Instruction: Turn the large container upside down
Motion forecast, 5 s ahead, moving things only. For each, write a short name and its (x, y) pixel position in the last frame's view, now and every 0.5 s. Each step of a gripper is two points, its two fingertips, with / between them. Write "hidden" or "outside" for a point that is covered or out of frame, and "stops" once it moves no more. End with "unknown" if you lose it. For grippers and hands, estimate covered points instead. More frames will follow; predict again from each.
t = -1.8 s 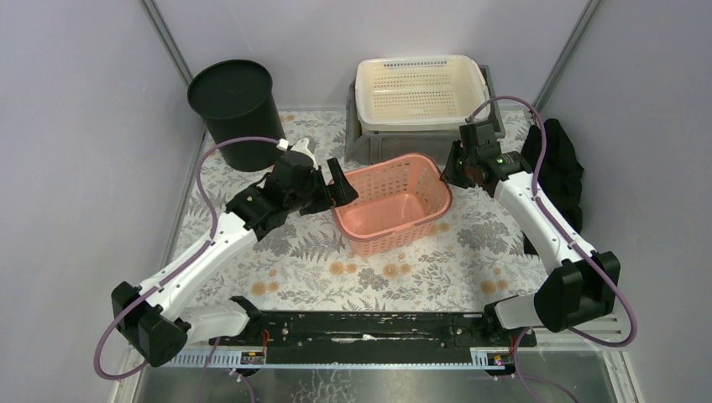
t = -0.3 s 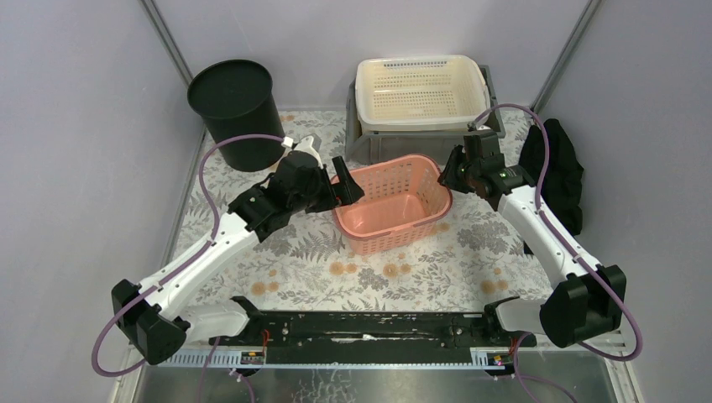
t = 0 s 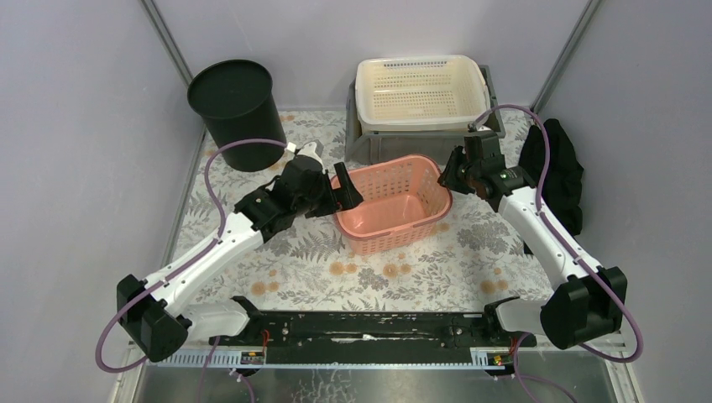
robot's left gripper: (332, 204)/(360, 196) (331, 204)/(359, 197) (332, 198)/(361, 191) (332, 193)/(362, 186) (318, 203)/(347, 196) (310, 217)/(339, 209) (303, 217)/(330, 209) (294, 218)/(322, 210) (292, 219)/(319, 210) (288, 221)/(316, 213) (286, 224)/(313, 215)
robot's right gripper: (439, 181)/(446, 183) (439, 181)/(446, 183) (442, 185)/(449, 188) (439, 190)/(463, 196) (438, 189)/(463, 195) (415, 183)/(440, 187) (369, 196)/(394, 196) (350, 202)/(376, 200) (337, 209)/(363, 206) (329, 202)/(354, 199) (336, 204)/(350, 202)

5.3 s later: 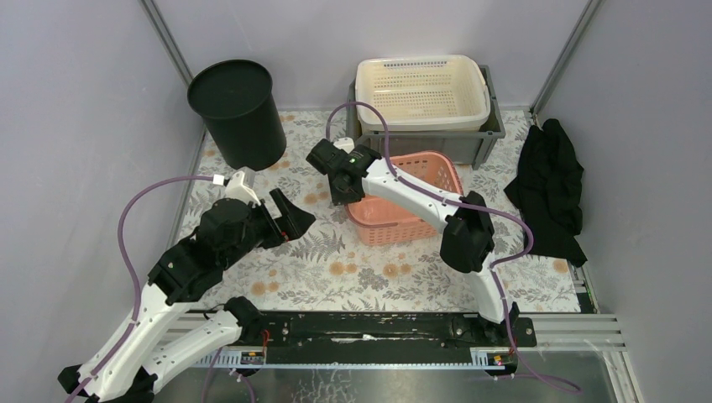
pink perforated basket: (403, 199) (399, 199) (354, 203) (317, 195) (279, 198) (263, 202) (273, 206) (296, 209) (299, 216) (304, 228) (303, 232)
robot's left gripper: (286, 224)/(314, 216) (286, 222)/(313, 213) (276, 211)/(303, 202) (265, 206)/(291, 197) (262, 206)/(287, 198) (262, 206)/(288, 197) (265, 206)/(291, 197) (269, 207)/(295, 198) (270, 208)/(297, 199) (280, 209)/(307, 201) (292, 216)/(319, 207)
robot's right gripper: (343, 202)/(349, 201) (338, 200)/(345, 199) (310, 183)/(316, 183) (296, 173)/(301, 176) (273, 156)/(276, 160) (275, 162)/(274, 166) (300, 174)/(298, 178) (333, 184)/(331, 187) (338, 207)/(341, 218) (349, 233)/(359, 244) (353, 242)/(370, 252)

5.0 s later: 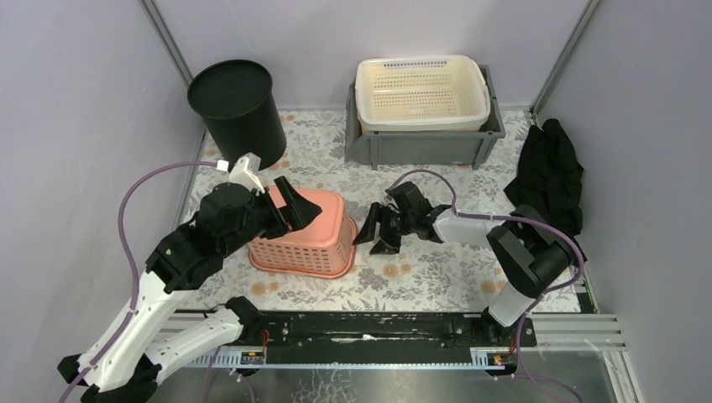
pink perforated basket: (303, 233) (294, 231) (273, 228) (264, 224) (259, 222) (259, 222) (256, 217) (251, 203) (244, 186) (240, 174) (241, 169)
black bucket: (238, 114) (238, 114) (238, 114) (238, 114) (238, 114) (238, 114) (238, 114) (238, 114) (238, 110) (240, 102) (243, 98)
robot's left gripper: (292, 216)/(319, 207) (291, 216)/(318, 207) (285, 219)/(311, 209) (260, 251)/(285, 229) (250, 253)/(274, 227) (254, 240)/(280, 218) (251, 233)/(277, 212) (248, 219)/(271, 196) (246, 196)/(266, 173) (236, 186)/(255, 162) (236, 178)/(255, 154)
robot's right gripper: (354, 242)/(370, 251) (348, 229)/(356, 236) (309, 228)/(316, 236) (300, 220)/(305, 230) (300, 219)/(304, 229) (302, 217)/(306, 227) (299, 212)/(303, 222) (291, 202)/(296, 213) (282, 179)/(286, 190) (279, 178)/(284, 192) (319, 191)/(326, 207)

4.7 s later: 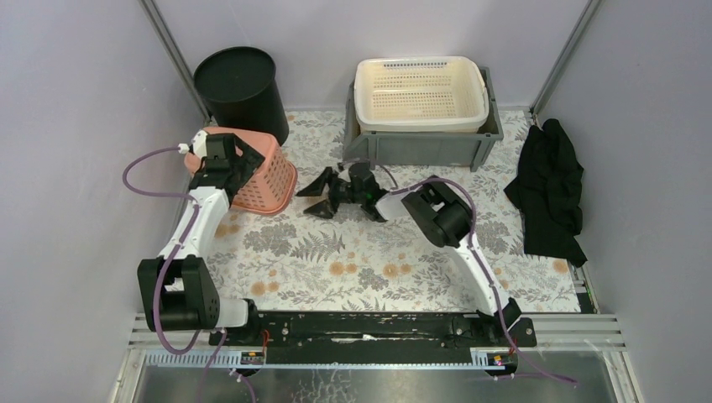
pink perforated basket: (241, 170) (241, 168) (240, 168) (240, 167) (240, 168) (228, 167) (222, 166) stops
robot's left gripper: (237, 181)/(256, 158) (235, 179)/(254, 155) (247, 176)/(269, 154) (302, 179)/(329, 167) (287, 155)/(314, 142) (268, 153)/(293, 139) (297, 134)/(322, 122) (297, 178)/(322, 166) (299, 198)/(324, 188) (303, 201)/(328, 191) (307, 201)/(332, 192)
robot's right gripper: (298, 194)/(305, 210) (326, 196)/(335, 209) (351, 227)/(364, 235) (374, 254)/(388, 261) (377, 257)/(391, 264) (378, 259)/(393, 266) (371, 228)/(390, 231) (387, 132)/(399, 135) (430, 96)/(435, 98) (475, 100)/(493, 105) (478, 100)/(489, 103)

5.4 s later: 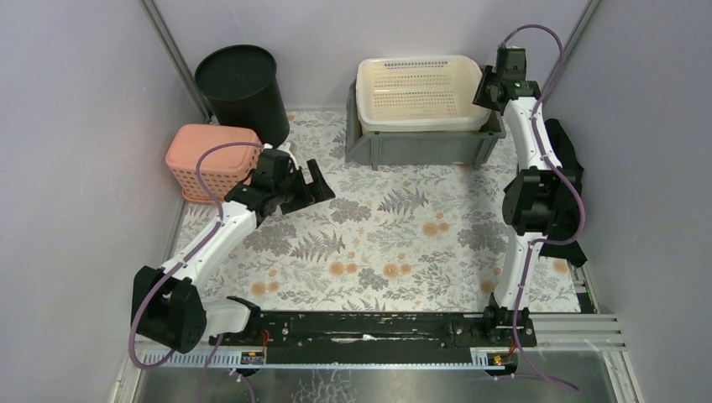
white perforated basket: (423, 92) (423, 92) (422, 88) (429, 79) (454, 72) (482, 66) (486, 66) (484, 79) (480, 112) (492, 179) (498, 215)
robot's left gripper: (307, 203)/(333, 193) (308, 203)/(333, 193) (307, 202)/(333, 193) (305, 199)/(331, 190) (304, 198)/(329, 189) (302, 197)/(328, 188) (301, 198)/(326, 189) (299, 197)/(325, 188) (299, 197)/(325, 187) (309, 203)/(335, 194) (329, 216)/(356, 210)
robot's right gripper: (476, 101)/(485, 103) (480, 102)/(481, 103) (479, 97)/(481, 98) (490, 66)/(492, 67) (507, 60)/(508, 61) (520, 52)/(521, 52) (522, 38)/(523, 39) (525, 24)/(525, 24) (512, 27)/(512, 27) (491, 65)/(491, 65) (473, 130)/(482, 140)

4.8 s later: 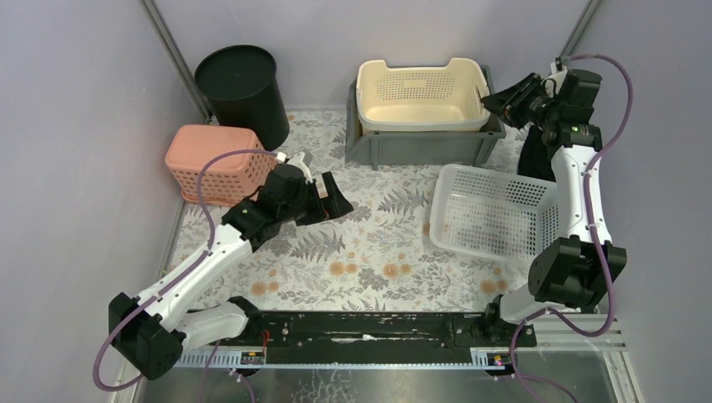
white perforated basket: (498, 215) (498, 215) (498, 215) (498, 215) (498, 215) (498, 215) (489, 216) (471, 223) (441, 228) (417, 226) (392, 224)
robot's left gripper: (324, 212)/(350, 205) (334, 219)/(362, 214) (332, 221)/(360, 216) (325, 241)/(351, 235) (325, 242)/(351, 236) (324, 244)/(350, 238) (324, 245)/(350, 239) (322, 248)/(348, 242) (322, 251)/(347, 245) (317, 258)/(342, 254) (313, 259)/(339, 255)
robot's right gripper: (482, 99)/(485, 104) (439, 163)/(454, 172) (437, 189)/(458, 196) (424, 197)/(446, 202) (420, 204)/(444, 208) (417, 208)/(440, 211) (418, 211)/(430, 212) (404, 217)/(415, 218) (362, 223)/(374, 223) (308, 235)/(322, 233) (302, 235)/(327, 231)

